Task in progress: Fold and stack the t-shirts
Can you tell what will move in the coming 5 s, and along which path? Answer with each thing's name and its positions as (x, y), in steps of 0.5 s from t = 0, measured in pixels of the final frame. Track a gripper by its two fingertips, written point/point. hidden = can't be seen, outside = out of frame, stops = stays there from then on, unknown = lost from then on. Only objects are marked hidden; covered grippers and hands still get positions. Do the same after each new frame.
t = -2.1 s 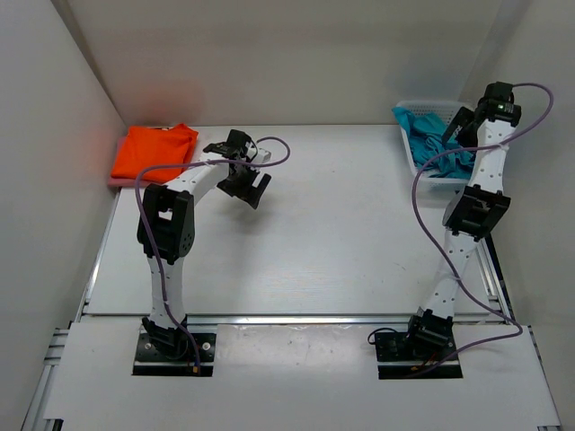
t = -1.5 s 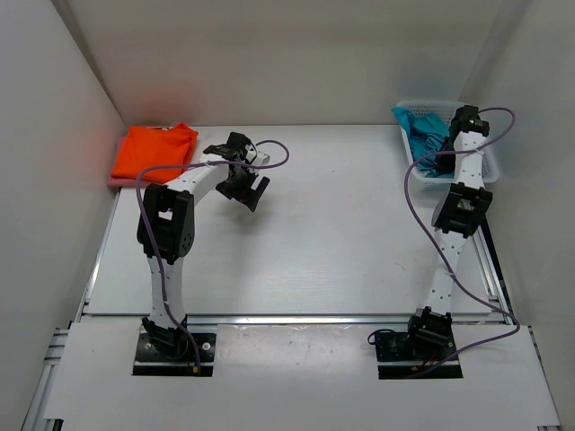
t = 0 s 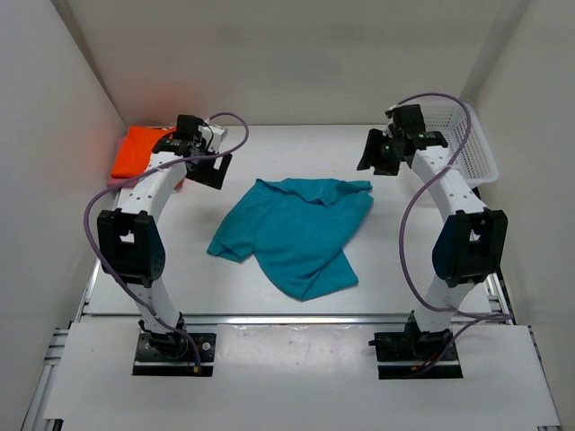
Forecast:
teal t-shirt: (293, 231) (293, 231) (284, 222) (275, 213) (269, 214) (266, 223) (266, 223) (268, 222) (275, 218) (280, 213) (279, 212)
robot's left gripper: (196, 177)/(221, 186) (204, 223)/(226, 233) (220, 237)/(220, 237) (210, 185)/(210, 185) (217, 148)/(234, 157) (207, 221)/(221, 233) (213, 255)/(223, 264) (215, 254)/(216, 254) (211, 247)/(211, 247) (183, 193)/(183, 193) (188, 150)/(188, 150)
robot's right gripper: (357, 168)/(372, 172) (347, 201)/(364, 203) (344, 185)/(365, 183) (350, 197)/(350, 197) (310, 226)/(314, 225) (316, 223)/(332, 219) (318, 228)/(329, 225) (308, 235)/(320, 231) (307, 235)/(307, 235) (345, 205)/(345, 205) (345, 197)/(345, 197)

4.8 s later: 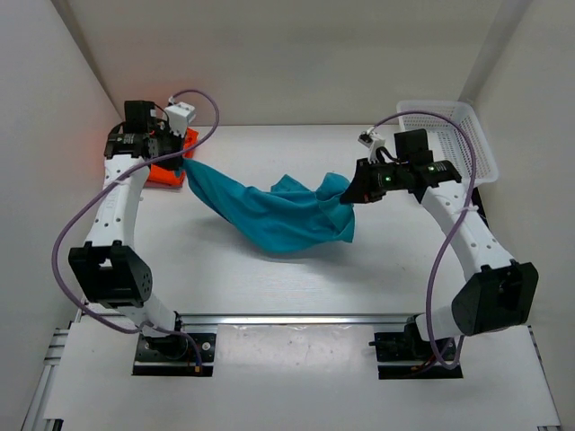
teal t-shirt: (279, 213) (279, 211) (285, 201) (287, 207) (285, 215) (284, 228) (283, 233) (283, 233) (284, 233) (285, 233) (288, 224)
robot's left gripper: (182, 162)/(182, 162) (200, 179)/(216, 186) (251, 230)/(263, 247) (250, 229)/(251, 231) (236, 195)/(236, 195) (225, 203)/(235, 208) (219, 208)/(226, 212) (233, 233)/(243, 241) (229, 232)/(237, 239) (233, 241)/(235, 243) (222, 155)/(222, 155)
robot's right gripper: (341, 199)/(341, 199) (337, 184)/(337, 184) (341, 171)/(341, 171) (345, 188)/(345, 188) (361, 189)/(361, 189) (345, 205)/(345, 205) (349, 202)/(349, 202) (349, 202)/(349, 202) (351, 204)/(351, 204) (354, 205)/(354, 205) (378, 188)/(378, 188)

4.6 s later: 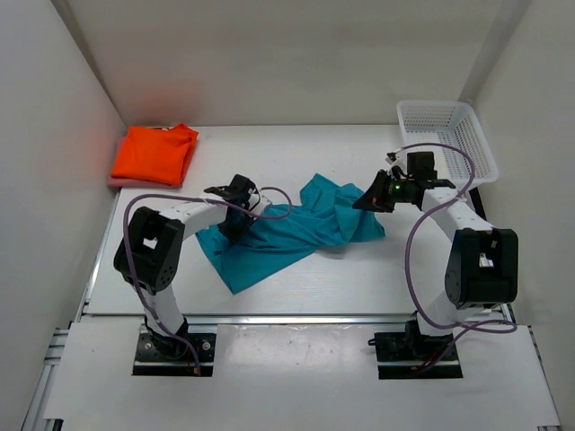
teal t-shirt: (285, 233) (288, 222) (291, 211) (296, 221) (296, 221) (296, 221) (295, 220) (294, 216) (285, 187) (301, 168) (298, 146)
robot's left gripper: (234, 241)/(234, 241) (219, 141)/(219, 141) (224, 191)/(225, 191) (212, 245)/(219, 251) (213, 246)/(218, 250) (219, 252)/(219, 252) (222, 234)/(222, 234) (220, 240)/(220, 240) (210, 108)/(210, 108) (203, 175)/(203, 175) (194, 266)/(194, 266)
robot's right gripper: (354, 205)/(354, 205) (378, 175)/(378, 175) (355, 189)/(355, 189) (349, 249)/(355, 254) (357, 248)/(367, 255) (357, 250)/(367, 256) (361, 246)/(373, 254) (359, 241)/(359, 241) (398, 121)/(398, 121) (386, 209)/(386, 209) (369, 276)/(369, 276)

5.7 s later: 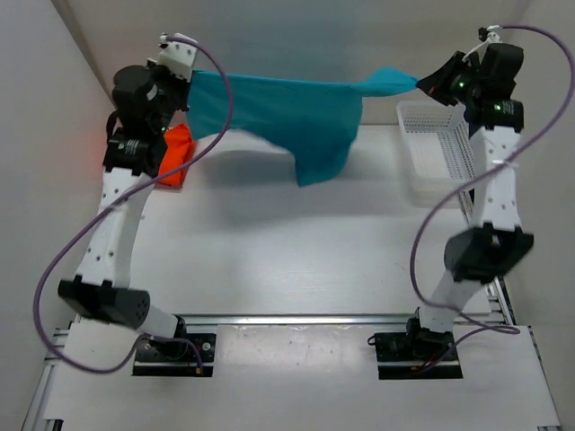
teal t-shirt: (295, 115) (296, 182) (297, 224) (294, 223) (291, 217) (290, 214) (290, 214) (290, 214) (291, 214) (294, 221) (290, 225)
robot's left gripper: (184, 73)/(184, 73) (198, 205)/(198, 205) (193, 256)/(193, 256) (198, 232)/(198, 232) (193, 223)/(193, 223) (193, 224)/(194, 224) (180, 225)/(192, 227) (182, 244)/(194, 247) (186, 245)/(195, 247) (193, 246)/(193, 246) (184, 259)/(186, 259)
robot's right gripper: (418, 82)/(418, 82) (380, 228)/(380, 228) (372, 266)/(372, 266) (372, 229)/(372, 229) (371, 212)/(371, 212) (362, 198)/(367, 200) (367, 220)/(379, 224) (372, 248)/(385, 256) (378, 248)/(387, 255) (381, 268)/(381, 268) (383, 269)/(383, 269)

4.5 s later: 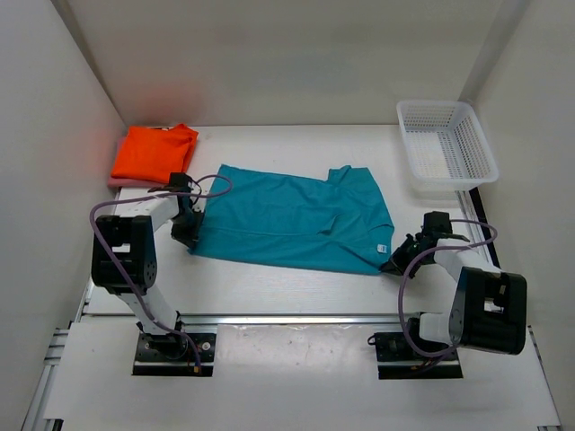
teal t-shirt: (295, 222) (290, 225) (287, 228) (287, 229) (287, 229) (287, 229) (287, 229) (286, 229) (285, 228) (284, 227) (289, 229)
robot's left gripper: (193, 247)/(193, 247) (183, 259)/(185, 260) (178, 255)/(183, 256) (182, 240)/(188, 242) (188, 257)/(193, 258) (222, 191)/(230, 196) (312, 217)/(318, 226) (315, 225)/(321, 235) (318, 232)/(322, 239) (312, 232)/(312, 232) (312, 230)/(313, 231)
robot's right gripper: (382, 269)/(382, 269) (383, 266)/(383, 266) (382, 265)/(389, 271) (370, 265)/(370, 265) (374, 274)/(374, 274) (369, 263)/(373, 266) (372, 252)/(385, 261) (368, 261)/(382, 270) (369, 262)/(377, 267) (373, 268)/(373, 268) (376, 286)/(376, 287)

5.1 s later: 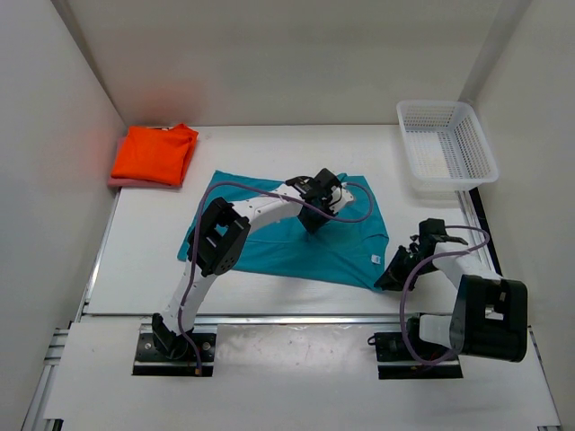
teal t-shirt: (289, 230) (289, 230) (289, 230) (293, 231) (294, 232) (295, 232) (291, 244) (289, 247) stops
robot's left gripper: (311, 229)/(314, 232) (298, 219)/(306, 230) (201, 237)/(213, 244) (163, 249)/(176, 255) (174, 244)/(187, 249) (191, 255)/(192, 255) (184, 274)/(184, 274) (166, 279)/(176, 284) (171, 197)/(184, 200) (197, 196)/(209, 198) (205, 201)/(217, 203)
robot's right gripper: (376, 285)/(379, 287) (386, 274)/(387, 275) (373, 285)/(373, 285) (378, 282)/(382, 285) (379, 276)/(394, 294) (386, 283)/(386, 283) (386, 291)/(386, 291) (389, 284)/(394, 289) (370, 184)/(380, 189) (349, 174)/(363, 179) (342, 187)/(350, 191)

